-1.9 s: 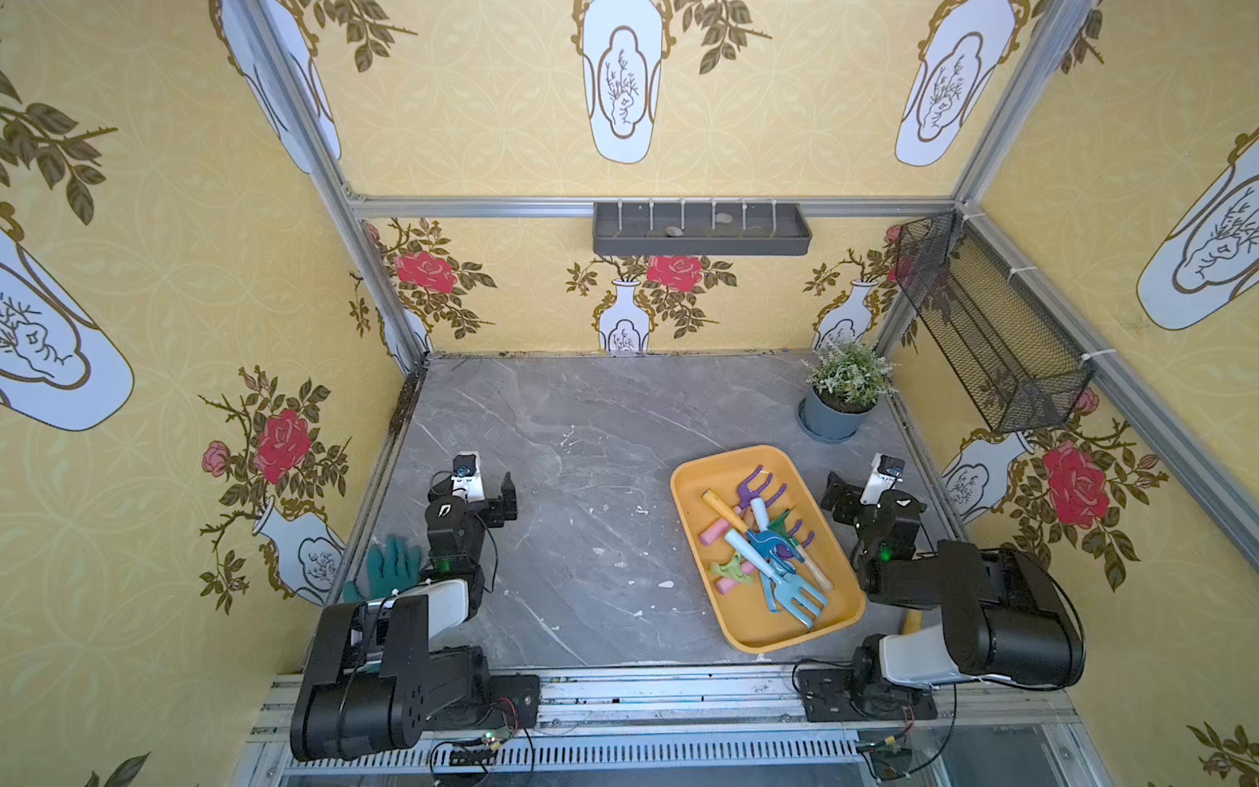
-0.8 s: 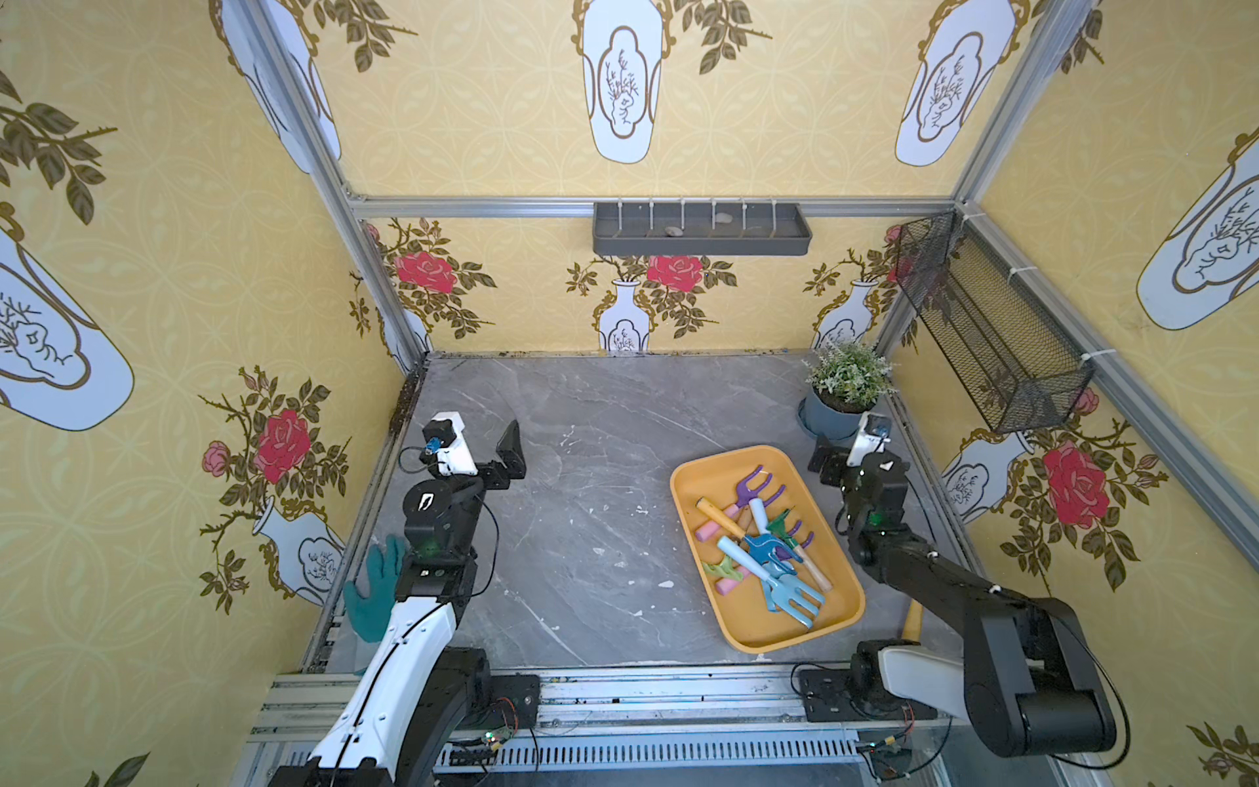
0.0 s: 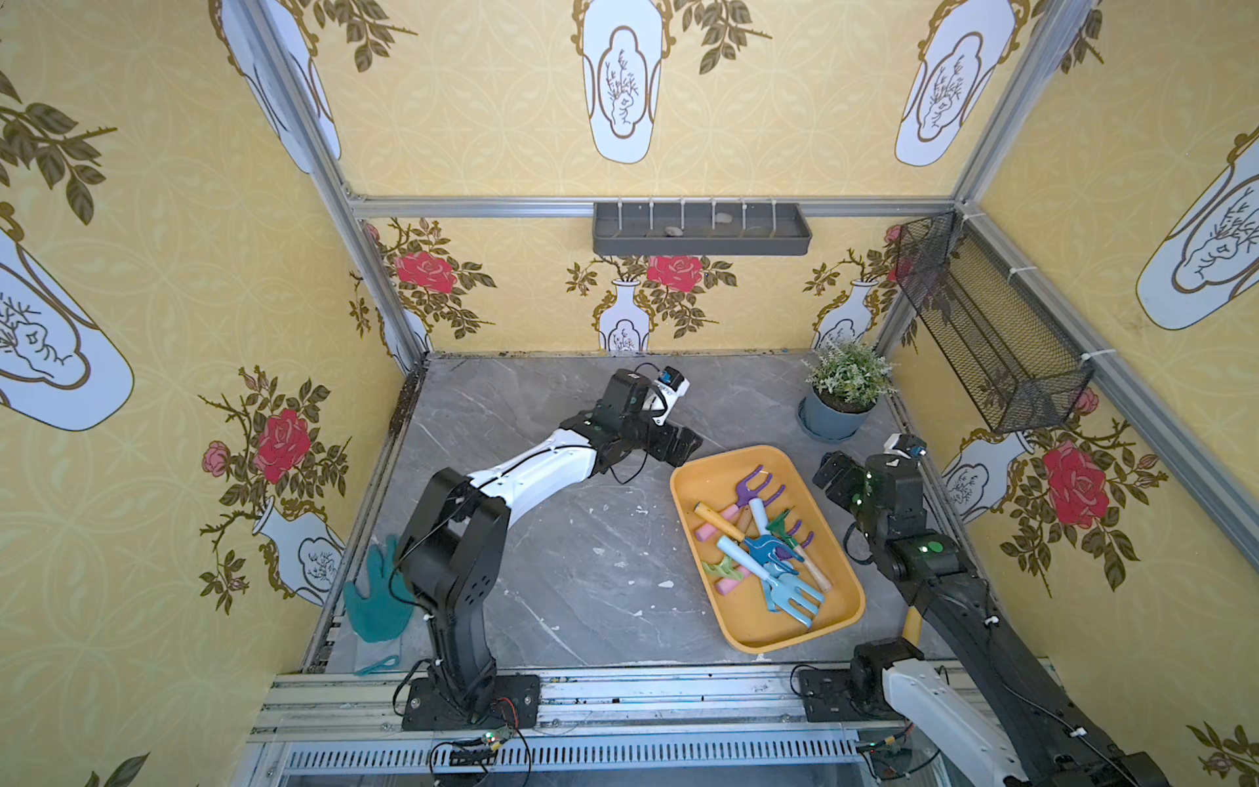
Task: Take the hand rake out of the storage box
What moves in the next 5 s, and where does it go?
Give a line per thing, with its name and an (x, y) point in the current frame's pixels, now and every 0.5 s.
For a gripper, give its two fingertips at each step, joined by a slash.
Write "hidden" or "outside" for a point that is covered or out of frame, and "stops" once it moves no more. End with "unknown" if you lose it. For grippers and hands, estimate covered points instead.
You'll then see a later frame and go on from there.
orange storage box: (765, 547) (757, 536) (720, 495) (684, 442) (665, 408) stops
light blue hand fork: (771, 580) (761, 568) (733, 520) (706, 459) (695, 419) (693, 412) (692, 411) (691, 411) (692, 409) (695, 406) (695, 392)
blue rake with orange handle: (746, 539) (737, 532) (708, 497) (682, 450) (671, 416) stops
light blue hand fork: (769, 551) (761, 541) (728, 497) (694, 442) (677, 406) stops
green rake with wooden handle: (797, 547) (788, 537) (747, 487) (702, 427) (678, 391) (672, 385) stops
purple fork with pink handle: (736, 506) (729, 496) (683, 465) (639, 426) (620, 402) stops
left gripper: (702, 441)/(681, 433) (694, 451)/(678, 458) (650, 443)/(640, 458) (612, 421)/(605, 436) (600, 406)/(594, 419) (598, 407)/(591, 421) (595, 404)/(581, 399) (575, 436)/(556, 438) (567, 453)/(545, 456) stops
right gripper: (820, 458)/(838, 454) (822, 461)/(838, 459) (815, 464)/(831, 462) (803, 464)/(818, 461) (791, 464)/(807, 460) (757, 453)/(772, 447) (729, 427)/(743, 418) (707, 404)/(717, 394) (700, 397)/(712, 388) (702, 393)/(714, 383) (702, 376)/(714, 365)

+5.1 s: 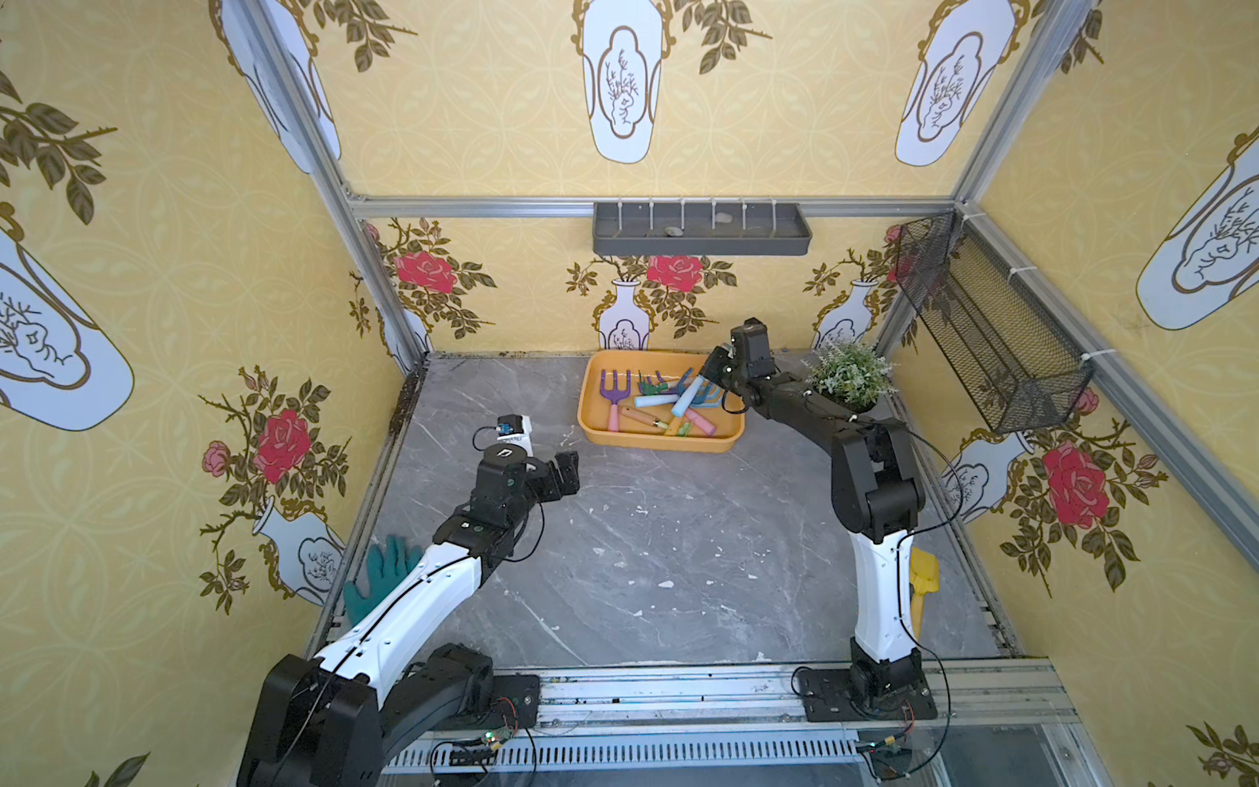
light blue hand fork: (694, 388) (665, 423) (675, 437) (673, 441) (669, 447) (649, 471) (622, 505) (610, 508) (603, 509) (588, 506) (586, 500)
left gripper: (578, 453)/(555, 458) (647, 470)/(627, 466) (675, 478)/(657, 468) (675, 474)/(659, 465) (671, 475)/(657, 467) (649, 508)/(632, 498) (640, 530)/(613, 520) (625, 522)/(602, 517) (614, 529)/(597, 527) (598, 531)/(582, 527) (594, 533)/(572, 537)
right gripper: (702, 372)/(714, 360) (667, 407)/(679, 393) (673, 427)/(685, 413) (673, 430)/(685, 416) (675, 432)/(688, 419) (694, 426)/(712, 417) (720, 423)/(742, 419) (725, 423)/(747, 419) (727, 426)/(748, 421) (726, 433)/(742, 419) (730, 413)/(742, 401)

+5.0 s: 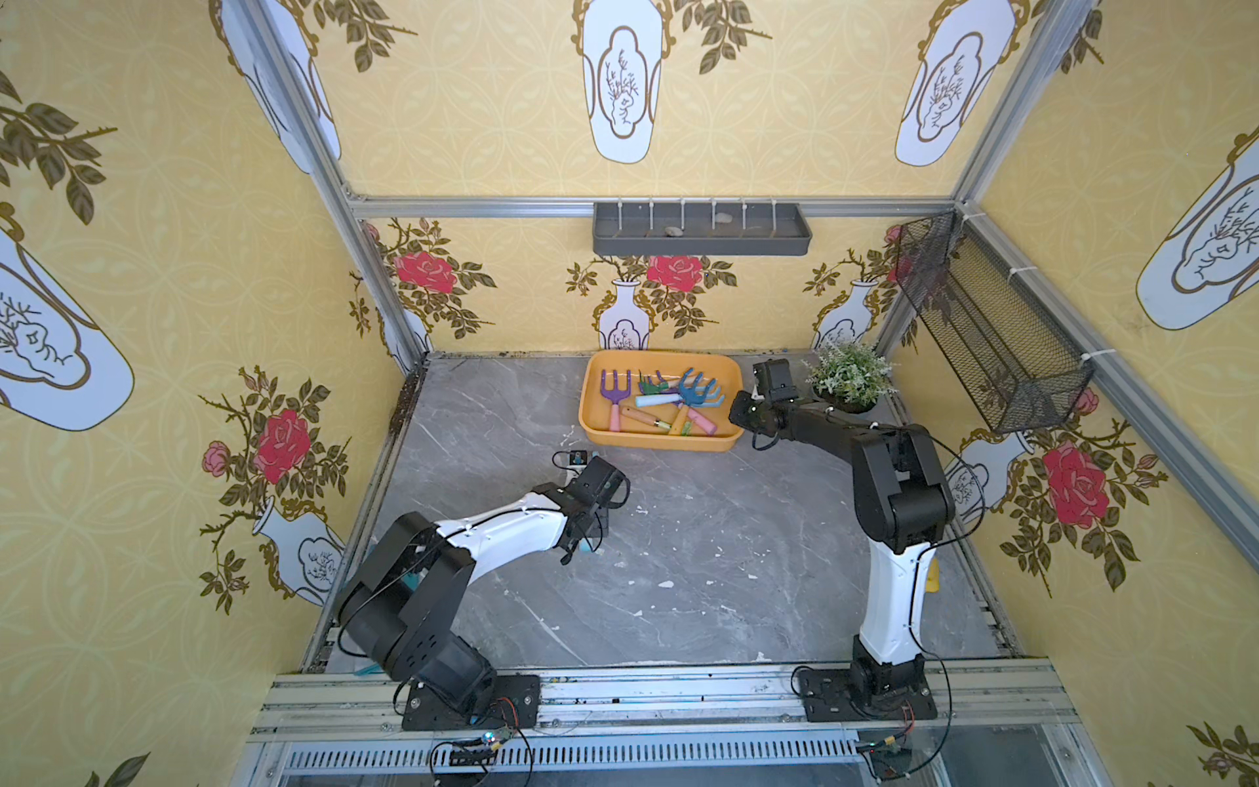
blue rake with orange handle: (687, 401) (687, 390) (685, 392) (684, 393) (682, 392) (682, 388) (690, 384) (648, 492) (638, 496) stops
left gripper: (594, 533)/(572, 537) (588, 517)/(570, 510) (586, 516)/(567, 509) (584, 516)/(564, 508) (580, 517)/(559, 511) (578, 517)/(557, 512) (575, 516)/(553, 512) (574, 515)/(553, 512) (575, 520)/(553, 516) stops
right gripper: (730, 413)/(742, 401) (728, 403)/(740, 392) (702, 398)/(712, 388) (678, 394)/(688, 387) (671, 396)/(686, 394) (672, 390)/(688, 390) (680, 386)/(696, 386) (637, 496)/(656, 496) (627, 502)/(646, 502) stops

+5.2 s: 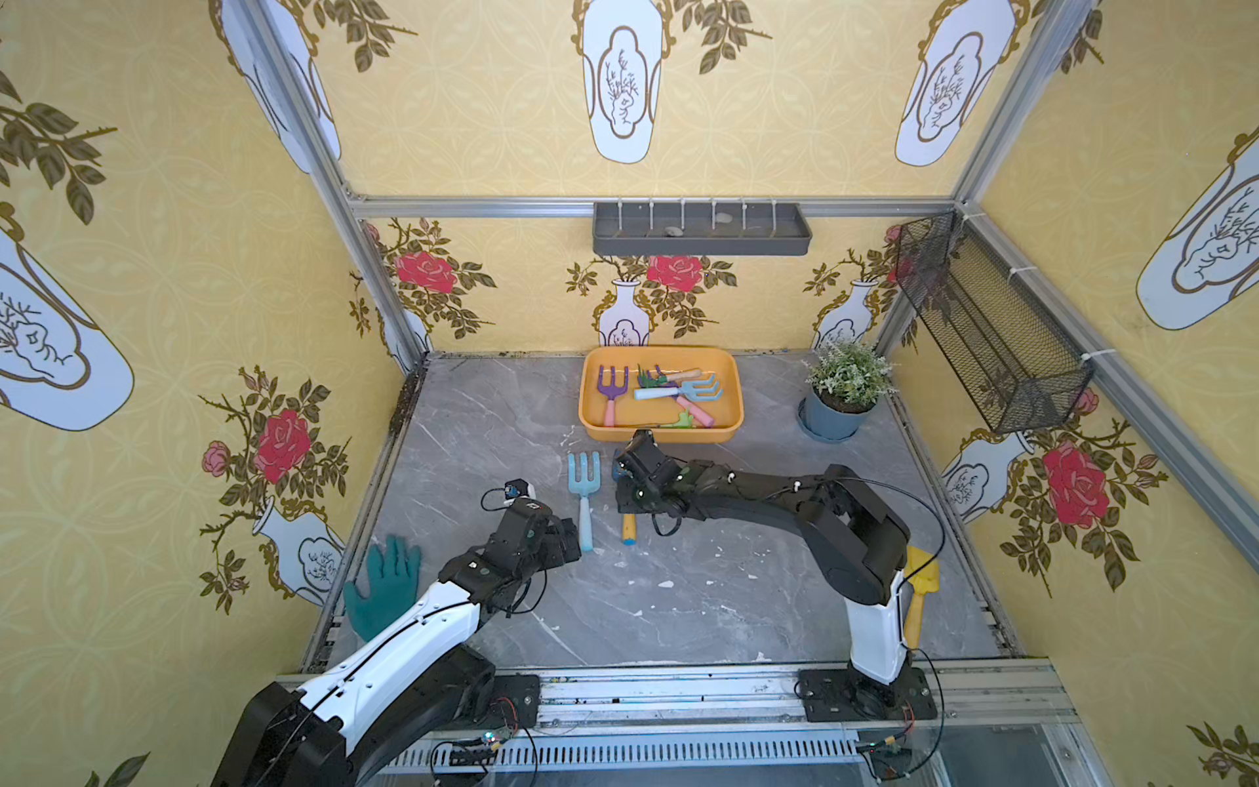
light blue hand fork: (679, 392) (679, 392) (679, 392) (679, 392) (679, 392) (679, 390) (684, 413) (690, 464) (677, 531) stops
left gripper: (578, 525)/(557, 519) (607, 471)/(585, 470) (598, 475)/(576, 475) (587, 490)/(564, 490) (591, 492)/(568, 492) (590, 493)/(566, 493) (584, 498)/(560, 498) (585, 505)/(561, 507) (616, 517)/(593, 517) (637, 526)/(616, 525) (665, 539)/(645, 533)
right gripper: (620, 502)/(639, 502) (681, 428)/(695, 418) (697, 395)/(709, 392) (697, 384)/(708, 387) (699, 384)/(711, 388) (702, 381)/(714, 384) (714, 395)/(726, 402) (724, 434)/(737, 446) (698, 488)/(714, 502) (695, 497)/(711, 512) (717, 483)/(731, 505)

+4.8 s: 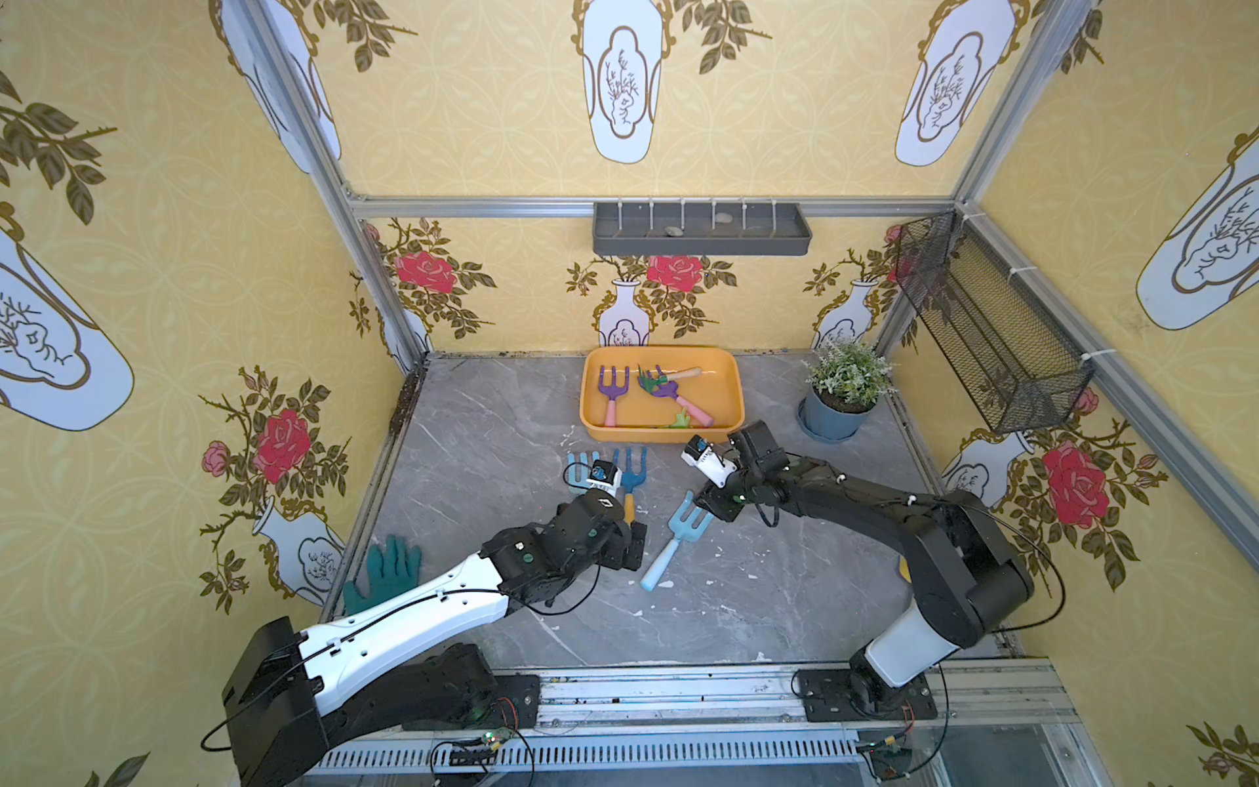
light blue hand fork: (679, 537) (681, 539) hidden hidden (667, 533) (671, 494) stops
left gripper: (645, 527)/(626, 525) (688, 555)/(668, 545) (699, 573)/(679, 563) (692, 569)/(672, 562) (680, 552)/(660, 548) (682, 512)/(663, 512) (679, 508)/(657, 510) (653, 502)/(628, 506) (584, 492)/(562, 498) (567, 495)/(546, 501) (567, 496)/(545, 502)
right gripper: (696, 498)/(712, 512) (740, 467)/(751, 497) (749, 462)/(756, 494) (754, 462)/(759, 494) (755, 460)/(759, 492) (759, 458)/(763, 490) (759, 458)/(763, 490) (733, 443)/(739, 470) (668, 405)/(679, 419) (642, 386)/(654, 403) (641, 384)/(651, 400)

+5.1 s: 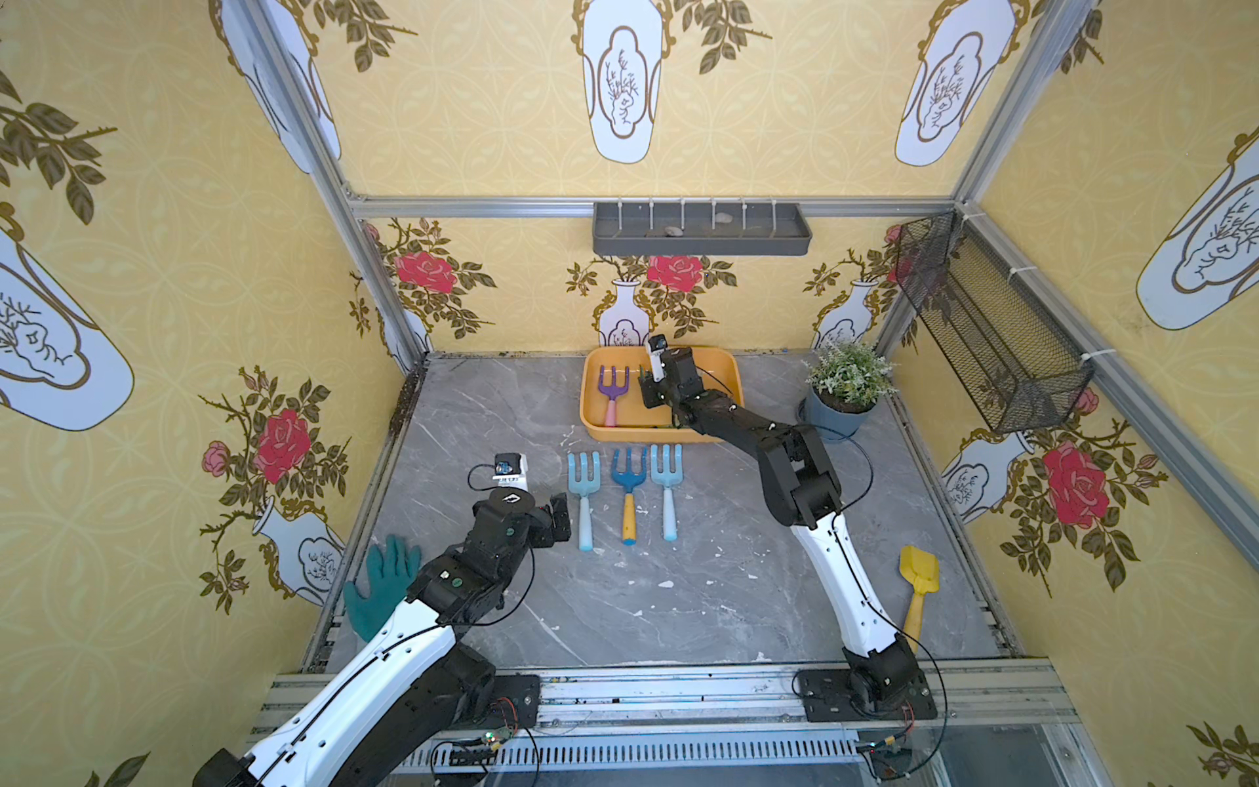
green rake with wooden handle: (667, 376) (665, 374) hidden hidden (732, 502) (734, 500) (734, 500) (731, 500) (719, 494) (706, 472) (702, 468)
left gripper: (567, 496)/(545, 502) (567, 496)/(545, 502) (565, 496)/(543, 502) (570, 500)/(549, 506) (570, 502)/(549, 508) (565, 502)/(543, 508) (567, 505)/(546, 510) (565, 504)/(543, 510) (570, 508)/(549, 511) (590, 523)/(570, 517) (598, 517)/(578, 514)
right gripper: (641, 384)/(651, 399) (645, 376)/(655, 393) (677, 423)/(690, 433) (690, 498)/(706, 504) (708, 476)/(718, 494) (723, 504)/(733, 520) (716, 504)/(727, 518) (718, 498)/(730, 510) (710, 500)/(727, 506) (696, 480)/(714, 484) (694, 482)/(710, 486)

